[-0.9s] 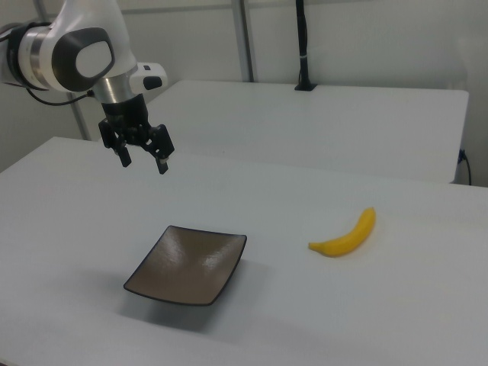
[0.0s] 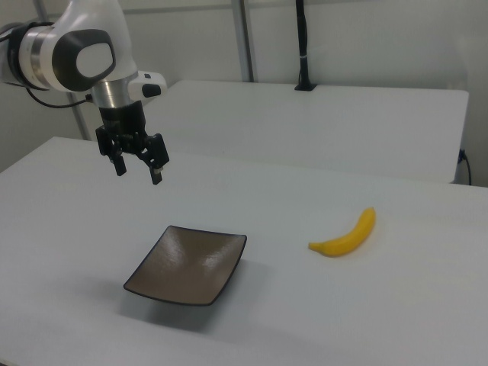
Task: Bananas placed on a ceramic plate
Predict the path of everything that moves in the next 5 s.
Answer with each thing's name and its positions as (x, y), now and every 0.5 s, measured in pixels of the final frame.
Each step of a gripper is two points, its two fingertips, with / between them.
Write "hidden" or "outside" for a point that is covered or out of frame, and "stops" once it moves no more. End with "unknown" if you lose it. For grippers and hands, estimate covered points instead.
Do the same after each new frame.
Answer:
yellow banana: (350, 239) (350, 239) (350, 239) (350, 239) (350, 239) (351, 239) (353, 239) (350, 236) (340, 229) (310, 224) (253, 225)
gripper: (157, 182)/(124, 175) (180, 171)/(148, 163) (230, 171)/(201, 159) (287, 189)/(260, 175) (329, 210)/(302, 194) (366, 241)/(341, 221) (370, 253)/(346, 235) (360, 245)/(351, 239) (358, 232)/(349, 226) (327, 231)/(317, 226) (276, 223)/(266, 219)

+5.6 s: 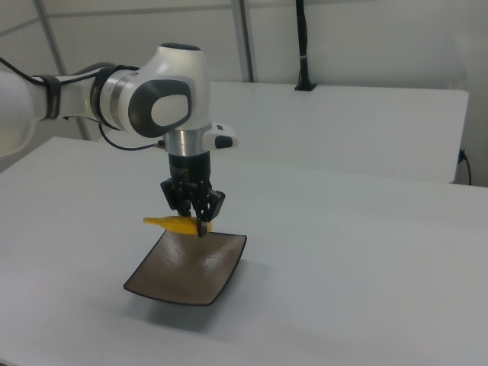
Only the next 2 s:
yellow banana: (182, 225) (188, 240) (194, 256) (197, 266) (197, 266)
gripper: (204, 234)/(191, 230) (211, 233)/(177, 222) (210, 206)/(175, 198) (181, 181)/(147, 174) (161, 175)/(128, 171)

